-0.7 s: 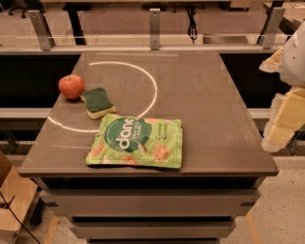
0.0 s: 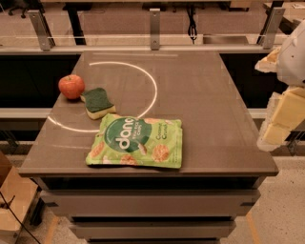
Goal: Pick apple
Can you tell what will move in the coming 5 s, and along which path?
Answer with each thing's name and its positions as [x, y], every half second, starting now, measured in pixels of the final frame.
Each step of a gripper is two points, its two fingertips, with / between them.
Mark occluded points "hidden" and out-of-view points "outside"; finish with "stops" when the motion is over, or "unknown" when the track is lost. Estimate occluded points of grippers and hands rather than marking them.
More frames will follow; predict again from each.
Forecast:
gripper: [265, 147]/[256, 67] [233, 141]/[227, 69] [201, 136]/[198, 71] [197, 134]/[196, 71] [178, 122]/[182, 64] [155, 107]/[164, 56] [143, 101]/[153, 53] [131, 99]/[142, 53] [114, 99]/[125, 54] [97, 98]/[108, 55] [83, 100]/[93, 57]

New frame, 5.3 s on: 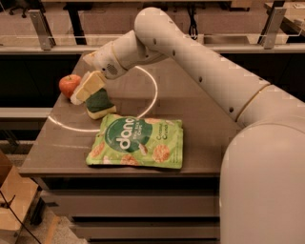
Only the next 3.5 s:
red apple: [72, 87] [72, 87] [72, 87] [70, 89] [68, 91] [70, 85] [70, 71] [75, 40]
gripper: [75, 102]/[84, 58] [69, 103]/[78, 61] [62, 104]/[73, 64] [62, 101]/[70, 71] [61, 97]/[66, 78] [63, 91]/[68, 72] [62, 77]/[67, 57] [69, 49]/[72, 23]

